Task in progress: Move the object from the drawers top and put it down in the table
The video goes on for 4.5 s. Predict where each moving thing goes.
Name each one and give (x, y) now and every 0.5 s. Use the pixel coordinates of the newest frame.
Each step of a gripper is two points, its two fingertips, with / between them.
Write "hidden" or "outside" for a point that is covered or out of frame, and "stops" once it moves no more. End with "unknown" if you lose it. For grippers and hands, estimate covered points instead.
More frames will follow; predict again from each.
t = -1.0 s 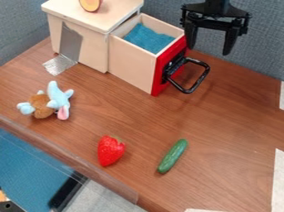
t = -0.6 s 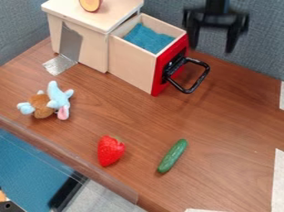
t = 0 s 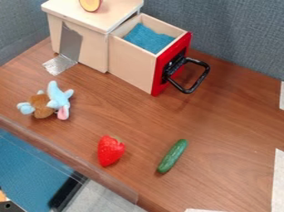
toy sweet potato half: (91, 2) (91, 2) (91, 2) (91, 2) (91, 2) (90, 3) hidden hidden hidden (229, 135)
black robot gripper: outside outside outside outside (78, 6)/(104, 8) (79, 8)/(102, 10) outside outside outside (217, 137)/(244, 148)

